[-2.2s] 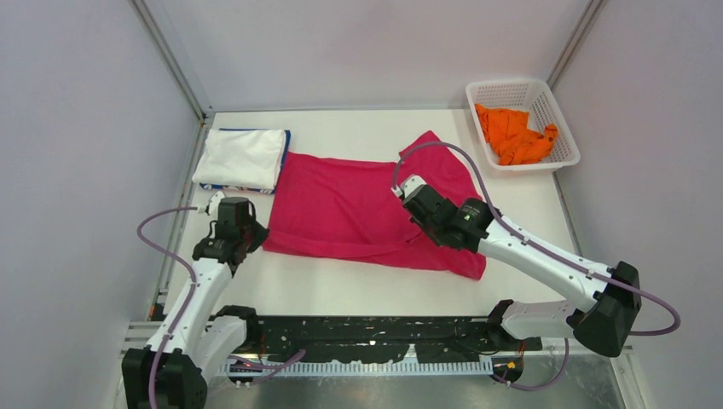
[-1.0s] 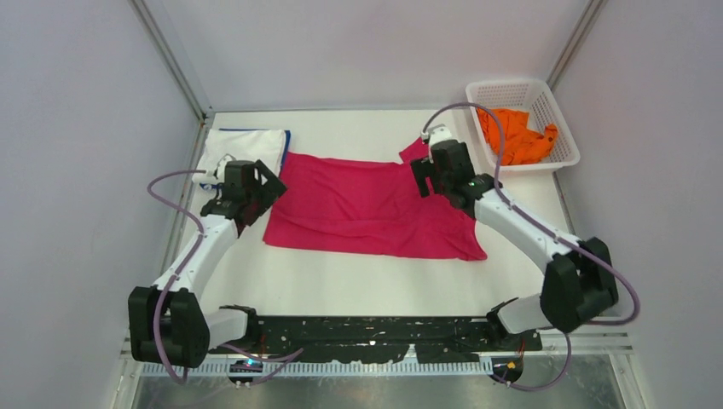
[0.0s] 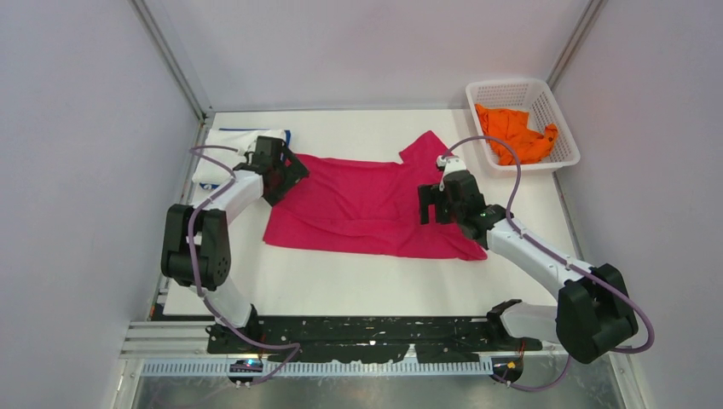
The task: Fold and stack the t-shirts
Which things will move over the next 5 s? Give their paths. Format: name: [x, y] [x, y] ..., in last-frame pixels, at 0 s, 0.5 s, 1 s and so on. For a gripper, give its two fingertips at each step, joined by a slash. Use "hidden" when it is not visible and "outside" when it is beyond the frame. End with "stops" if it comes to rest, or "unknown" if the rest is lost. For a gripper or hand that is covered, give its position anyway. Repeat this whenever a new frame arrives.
magenta t-shirt: [381, 203] [381, 203] [381, 203] [381, 203] [381, 203] [381, 203] [381, 201] [381, 199] [381, 199] [382, 200] [386, 223]
robot's left gripper: [284, 196]/[306, 175] [281, 191]/[304, 170] [279, 234]/[302, 215] [277, 231]/[299, 212] [278, 230]/[300, 211] [288, 227]/[310, 210] [286, 226]/[309, 208] [282, 230]/[306, 213] [293, 203]/[321, 190] [299, 225]/[327, 213] [302, 253]/[329, 241]
robot's right gripper: [421, 211]/[452, 206] [375, 242]/[397, 221] [353, 237]/[368, 210] [356, 218]/[373, 193] [381, 201]/[409, 189] [411, 246]/[441, 242] [439, 238]/[470, 242] [444, 225]/[474, 230] [421, 202]/[450, 201] [399, 220]/[426, 220] [414, 252]/[442, 253]

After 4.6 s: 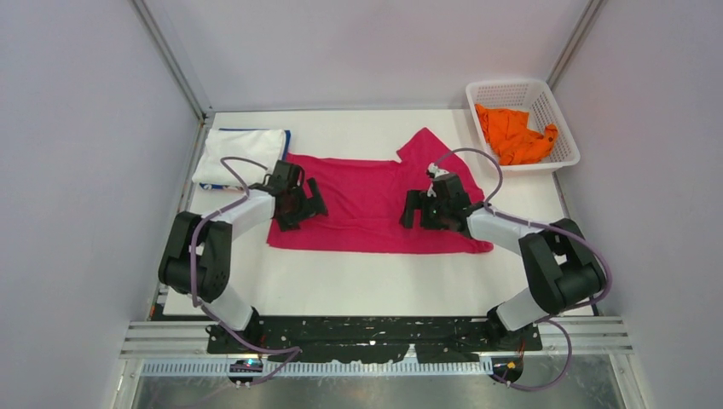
magenta t-shirt: [382, 200] [387, 229] [389, 248] [386, 253] stops
robot's left gripper: [300, 227]/[327, 214] [303, 259]/[330, 246] [298, 282]/[324, 268] [290, 291]/[316, 274] [265, 239]/[295, 222] [261, 213]/[289, 199] [271, 207]/[297, 192] [275, 210]/[301, 196] [274, 216]/[300, 200] stops
robot's right gripper: [401, 223]/[428, 224] [415, 260]/[443, 261] [418, 272]/[446, 273] [418, 266]/[447, 267] [425, 214]/[456, 218] [434, 210]/[464, 216] [435, 207]/[465, 212] [439, 206]/[470, 209] [439, 207]/[470, 209] [430, 230]/[458, 235] [436, 229]/[465, 237]

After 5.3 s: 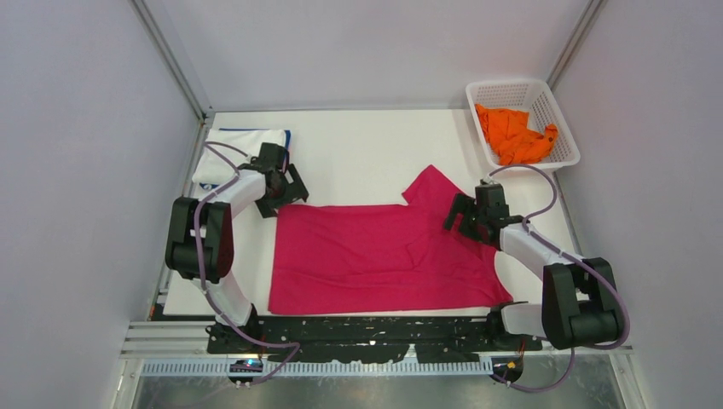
magenta t-shirt: [391, 252] [394, 251] [394, 251] [394, 251] [394, 251] [394, 251] [394, 251] [394, 251] [393, 256] [391, 266] [391, 271]
robot's left gripper: [277, 214]/[304, 200] [281, 212]/[307, 198] [291, 205]/[306, 197] [299, 209]/[299, 208] [294, 203]/[295, 203] [292, 203]/[293, 202] [291, 205]/[292, 205] [290, 204]/[291, 204] [289, 217]/[290, 217] [284, 229]/[285, 229] [279, 242]/[280, 242]
robot's right gripper: [445, 225]/[473, 235] [451, 224]/[479, 236] [453, 227]/[482, 237] [455, 220]/[485, 230] [441, 181]/[470, 189] [421, 153]/[448, 156] [428, 170]/[437, 169] [439, 173]/[440, 173] [445, 195]/[446, 195] [455, 221]/[457, 220] [459, 251]/[462, 251]

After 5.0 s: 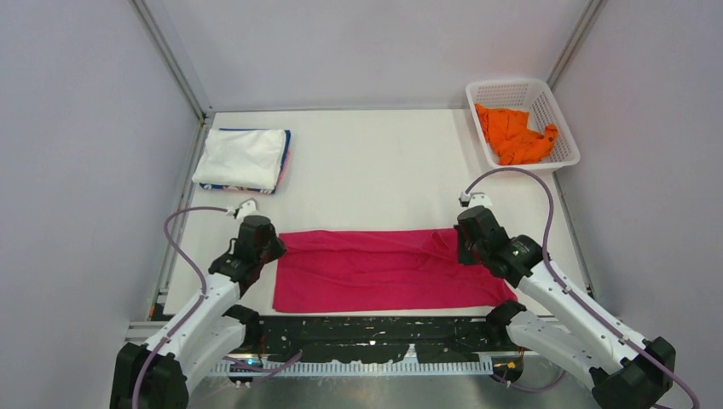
magenta t-shirt: [391, 271] [391, 271] [391, 271] [391, 271] [392, 257] [394, 240] [389, 235] [373, 233] [368, 229] stops
robot's left gripper: [280, 242]/[280, 242] [259, 258]/[279, 246] [287, 238]/[312, 225] [297, 249]/[323, 237] [295, 252]/[320, 239] [308, 263]/[331, 251] [329, 279]/[355, 270] [328, 290]/[355, 282] [311, 288]/[341, 282] [329, 261]/[360, 266] [346, 267]/[375, 273]
robot's right gripper: [459, 251]/[462, 251] [441, 282]/[463, 280] [425, 260]/[456, 262] [426, 266]/[452, 277] [428, 238]/[453, 251] [414, 186]/[439, 192] [382, 170]/[406, 169] [343, 154]/[365, 153] [340, 136]/[361, 137] [388, 132]/[413, 136] [391, 162]/[415, 170]

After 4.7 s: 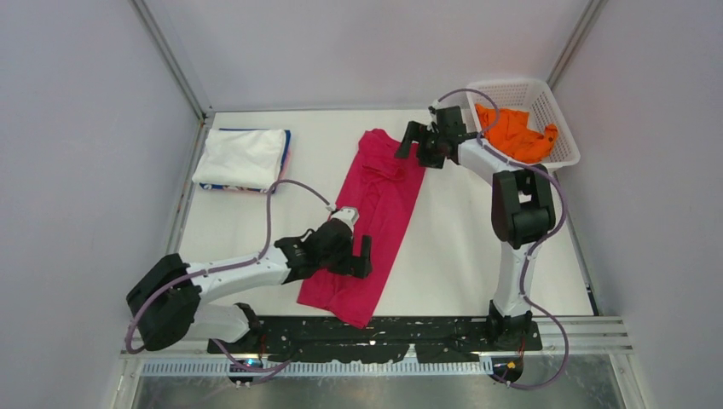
robot's left gripper: [341, 261]/[371, 268] [356, 267]/[384, 273] [371, 268]/[397, 271] [363, 250]/[388, 259] [308, 255]/[338, 256] [300, 262]/[330, 261] stops
robot's right gripper: [394, 156]/[418, 163] [388, 155]/[411, 164] [380, 137]/[402, 146] [381, 127]/[406, 130] [340, 141]/[365, 138] [346, 157]/[369, 146] [358, 172]/[368, 155] [365, 165]/[366, 163] [377, 167]/[378, 165] [387, 196]/[390, 170] [389, 147]/[408, 124]

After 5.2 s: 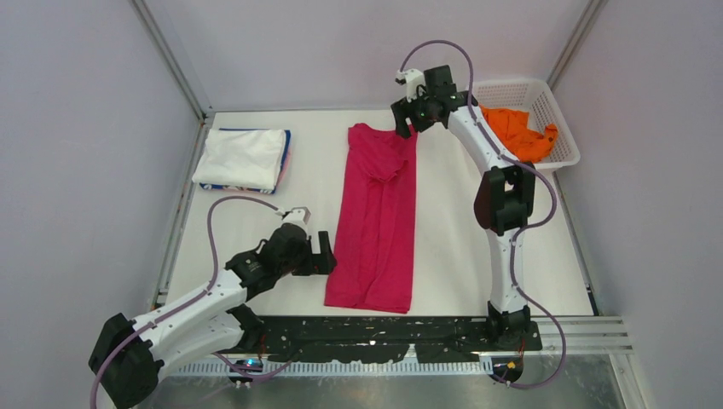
robot's left gripper: [305, 261]/[335, 261] [308, 260]/[338, 261] [308, 260]/[338, 261] [308, 261]/[338, 261] [315, 267]/[344, 267] [313, 276]/[340, 274] [323, 288]/[341, 288] [332, 291]/[343, 291] [329, 295]/[340, 294] [334, 302]/[337, 302] [337, 307]/[337, 307]
robot's right gripper: [396, 135]/[414, 123] [396, 153]/[411, 151] [398, 161]/[406, 160] [402, 159]/[404, 159] [401, 155]/[411, 152] [413, 156]/[442, 151] [397, 273]/[426, 269] [389, 309]/[412, 306] [398, 307]/[405, 307] [407, 311]/[409, 311] [406, 313]/[408, 313]

